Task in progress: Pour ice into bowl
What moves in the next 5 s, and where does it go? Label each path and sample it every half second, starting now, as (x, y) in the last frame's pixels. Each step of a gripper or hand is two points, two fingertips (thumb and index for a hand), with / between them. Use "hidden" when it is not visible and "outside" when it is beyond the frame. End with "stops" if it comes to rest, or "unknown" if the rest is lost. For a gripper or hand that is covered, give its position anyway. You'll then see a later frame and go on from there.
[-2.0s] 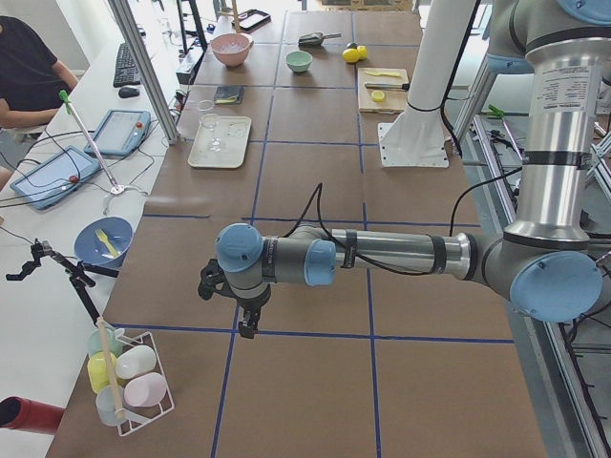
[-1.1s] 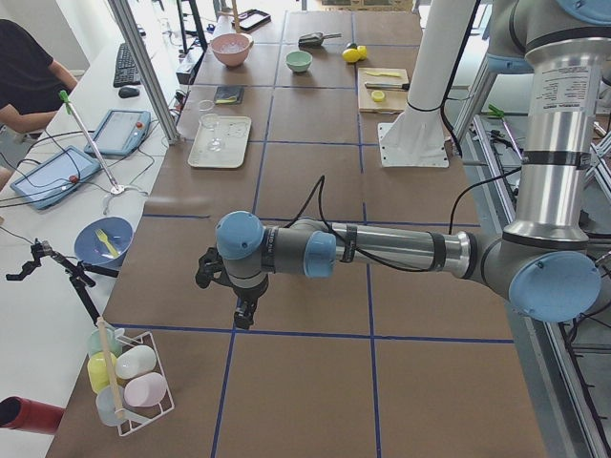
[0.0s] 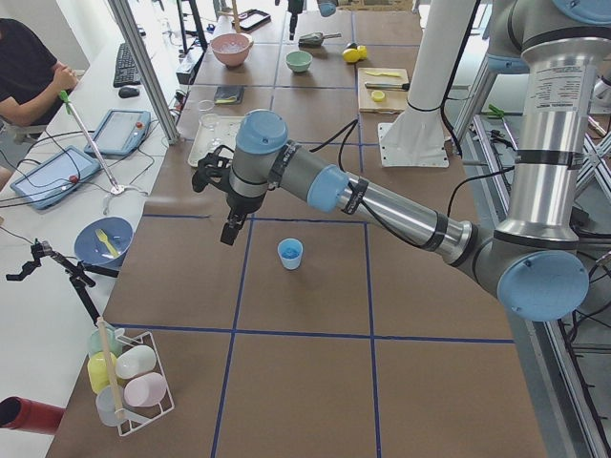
green bowl: (299, 61) (299, 61) (299, 61) (299, 61) (299, 62) (300, 62) (301, 78) (303, 96) (304, 115) (305, 135) (306, 155)
hand on the left: (70, 73)/(75, 76) (96, 78)/(103, 83) (121, 83)/(130, 90) (129, 84)/(137, 92) stops
robot's left gripper: (229, 244)/(244, 215) (246, 225)/(258, 199) (262, 234)/(271, 208) (263, 241)/(273, 215) (263, 244)/(273, 218) (270, 242)/(279, 217) (288, 249)/(295, 223) (297, 250)/(302, 225) (305, 254)/(307, 230) (300, 259)/(301, 236) (295, 261)/(296, 239)
robot's right gripper: (292, 39)/(293, 34) (303, 50)/(304, 44) (306, 54)/(307, 50) (304, 59)/(305, 55) (303, 61)/(303, 58) (302, 58)/(302, 58) (296, 63)/(296, 63) (300, 87)/(300, 87) (311, 108)/(312, 108) (310, 137)/(310, 136) (309, 153)/(309, 153)

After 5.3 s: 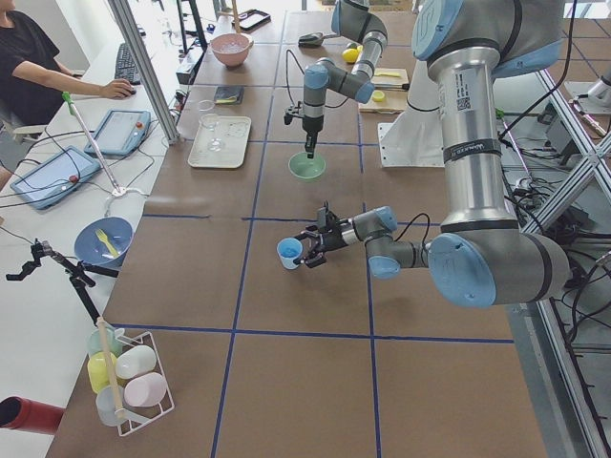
light blue cup: (290, 254) (290, 253) (288, 248) (285, 231) (281, 213) (280, 198) (283, 186) (286, 174) (292, 166) (297, 159) (296, 161)
hand on the right: outside outside outside outside outside outside outside (118, 60)/(129, 53) (118, 62)/(131, 56) (118, 67)/(131, 60) (116, 73)/(130, 66)
robot's left gripper: (294, 262)/(295, 240) (291, 264)/(292, 243) (287, 267)/(288, 246) (283, 264)/(283, 247) (274, 235)/(275, 220) (271, 205)/(275, 190) (271, 189)/(276, 178) (279, 183)/(285, 176) (289, 170)/(294, 168) (289, 160)/(293, 166) (288, 157)/(291, 169)
robot's right gripper: (311, 157)/(311, 157) (308, 161)/(311, 155) (306, 161)/(312, 149) (306, 160)/(311, 148) (299, 135)/(305, 126) (295, 97)/(298, 89) (292, 81)/(294, 74) (297, 77)/(298, 71) stops

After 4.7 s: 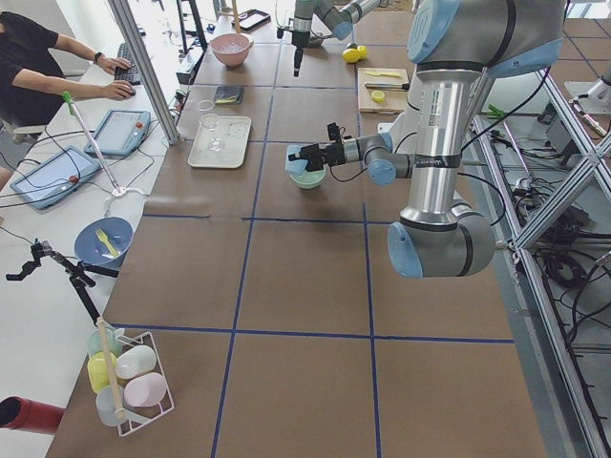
light blue cup: (296, 159) (296, 162) (296, 164) (296, 165) (296, 166) (298, 163) (302, 153) (299, 157) (294, 168) (289, 181) (287, 209)
robot's left gripper: (288, 159)/(292, 168) (288, 155)/(291, 170) (287, 155)/(290, 173) (287, 161)/(289, 179) (287, 160)/(290, 178) (287, 154)/(291, 172) (291, 145)/(298, 161) (286, 143)/(297, 156) (278, 154)/(291, 163) (278, 183)/(292, 186) (280, 218)/(291, 210)

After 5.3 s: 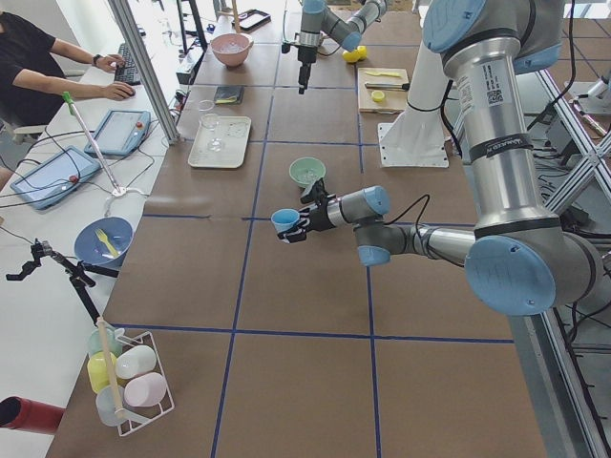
light blue cup: (285, 224) (282, 229) (278, 233) (275, 238) (274, 244) (275, 249) (281, 253) (289, 256) stops
green bowl: (307, 173) (307, 173) (307, 173) (308, 172) (309, 172) (302, 155) (295, 130) (289, 104) (288, 96) (288, 91) (292, 85)
robot's left gripper: (279, 236)/(286, 223) (275, 244)/(280, 228) (271, 247)/(275, 230) (269, 252)/(272, 235) (269, 256)/(271, 238) (266, 264)/(266, 247) (278, 264)/(279, 247) (284, 269)/(284, 252) (290, 270)/(292, 248) (292, 251)/(296, 229) (279, 236)/(285, 216)
robot's right gripper: (302, 95)/(305, 90) (305, 129)/(309, 122) (306, 155)/(310, 145) (310, 165)/(313, 155) (312, 164)/(312, 162) (307, 154)/(307, 154) (298, 114)/(298, 114) (294, 98)/(295, 98) (291, 90)/(291, 90) (290, 87)/(291, 87) (298, 78)/(298, 78)

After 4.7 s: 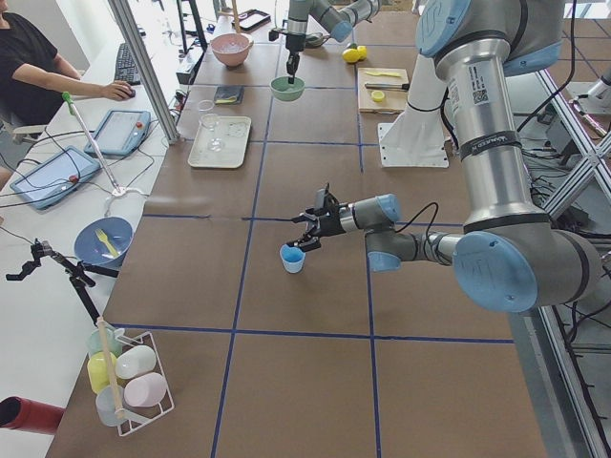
green bowl: (287, 89) (296, 82) (303, 74) (303, 66) (306, 64) (308, 62) stops
robot's left gripper: (288, 244)/(292, 222) (272, 230)/(280, 210) (254, 203)/(265, 186) (239, 199)/(254, 183) (232, 207)/(248, 190) (231, 217)/(247, 201) (217, 225)/(235, 210) (213, 257)/(233, 236) (228, 328)/(243, 295) (247, 345)/(257, 310) (249, 328)/(256, 293)
robot's right gripper: (292, 83)/(292, 83) (301, 76)/(301, 76) (306, 69)/(306, 69) (302, 59)/(302, 58) (307, 53)/(307, 53) (310, 53)/(310, 51) (308, 44)/(307, 35) (302, 16)/(299, 7) (306, 8)/(304, 1) stops

